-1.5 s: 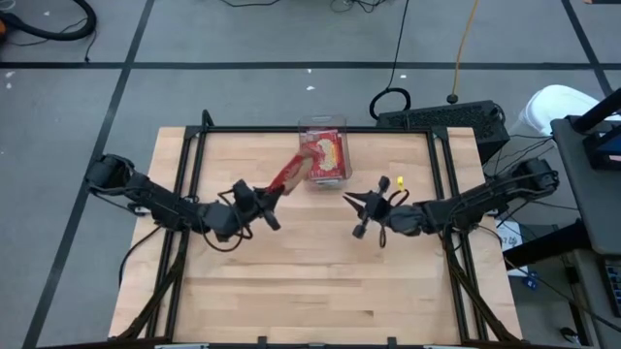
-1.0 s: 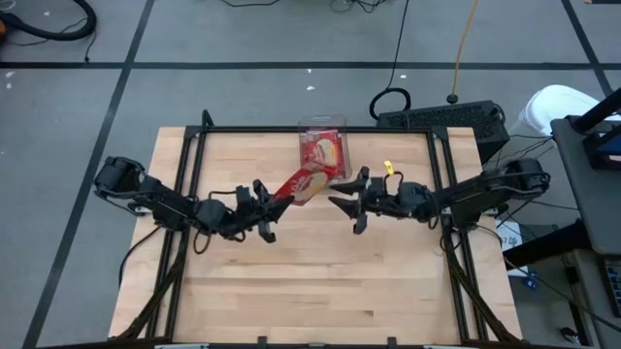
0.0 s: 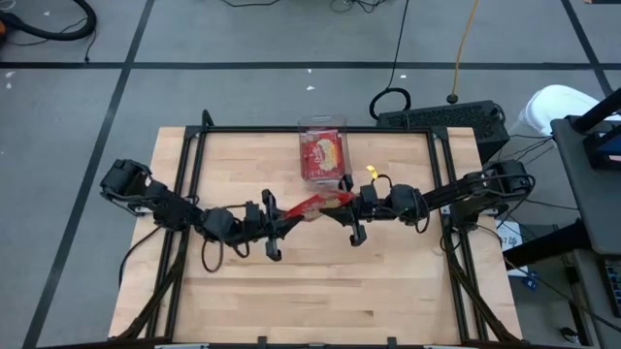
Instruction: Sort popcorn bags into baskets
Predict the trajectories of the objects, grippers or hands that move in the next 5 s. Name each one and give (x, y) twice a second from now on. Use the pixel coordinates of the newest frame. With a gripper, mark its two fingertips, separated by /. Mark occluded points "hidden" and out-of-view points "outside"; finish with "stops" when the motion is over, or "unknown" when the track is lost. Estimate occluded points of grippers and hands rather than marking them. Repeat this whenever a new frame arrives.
red popcorn bag: (316, 205) (320, 211) (324, 218) (327, 213) (329, 206) (330, 173) (326, 152) (339, 162) (348, 174) (346, 189) (341, 186)
robot's left gripper: (304, 215)/(304, 217) (283, 215)/(286, 228) (305, 214)/(310, 230) (312, 211)/(317, 223) (319, 208)/(320, 210) (324, 168)/(325, 170) (318, 137)/(318, 138) (332, 148)/(332, 149) (337, 166)/(337, 167) (338, 185)/(337, 191) (328, 183)/(329, 193)
robot's right gripper: (319, 206)/(319, 205) (326, 216)/(326, 216) (326, 221)/(326, 220) (327, 223)/(327, 222) (332, 210)/(332, 208) (353, 199)/(356, 190) (361, 200)/(363, 192) (355, 186)/(358, 177) (348, 191)/(349, 182) (350, 194)/(350, 194) (348, 192)/(348, 192)

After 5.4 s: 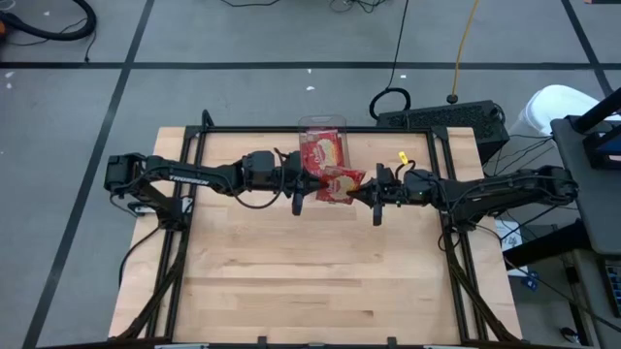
red popcorn bag: (339, 185) (336, 164) (327, 155) (322, 152) stops
robot's left gripper: (328, 183)/(328, 184) (325, 163)/(325, 164) (308, 144)/(308, 145) (311, 149)/(311, 150) (311, 150)/(311, 151) (309, 149)/(312, 152) (304, 149)/(309, 155) (298, 152)/(300, 156) (281, 191)/(281, 191) (268, 196)/(268, 196) (265, 197)/(265, 197)
robot's right gripper: (347, 191)/(347, 190) (349, 181)/(351, 174) (355, 176)/(360, 168) (360, 177)/(364, 170) (360, 177)/(364, 170) (360, 178)/(364, 171) (360, 178)/(364, 171) (355, 195)/(357, 186) (358, 201)/(358, 201) (368, 202)/(368, 202) (375, 203)/(375, 203)

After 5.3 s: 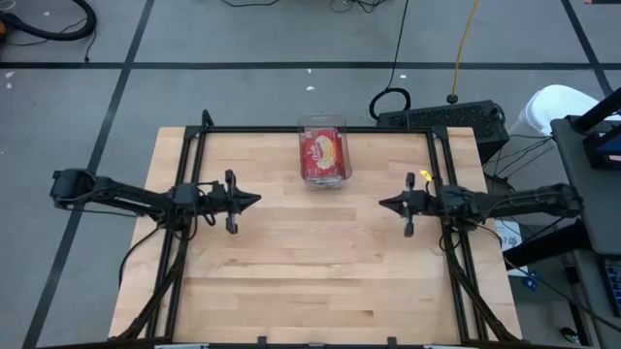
robot's left gripper: (262, 197)/(262, 198) (258, 198)/(258, 198) (251, 202)/(251, 202) (246, 198)/(246, 198) stops

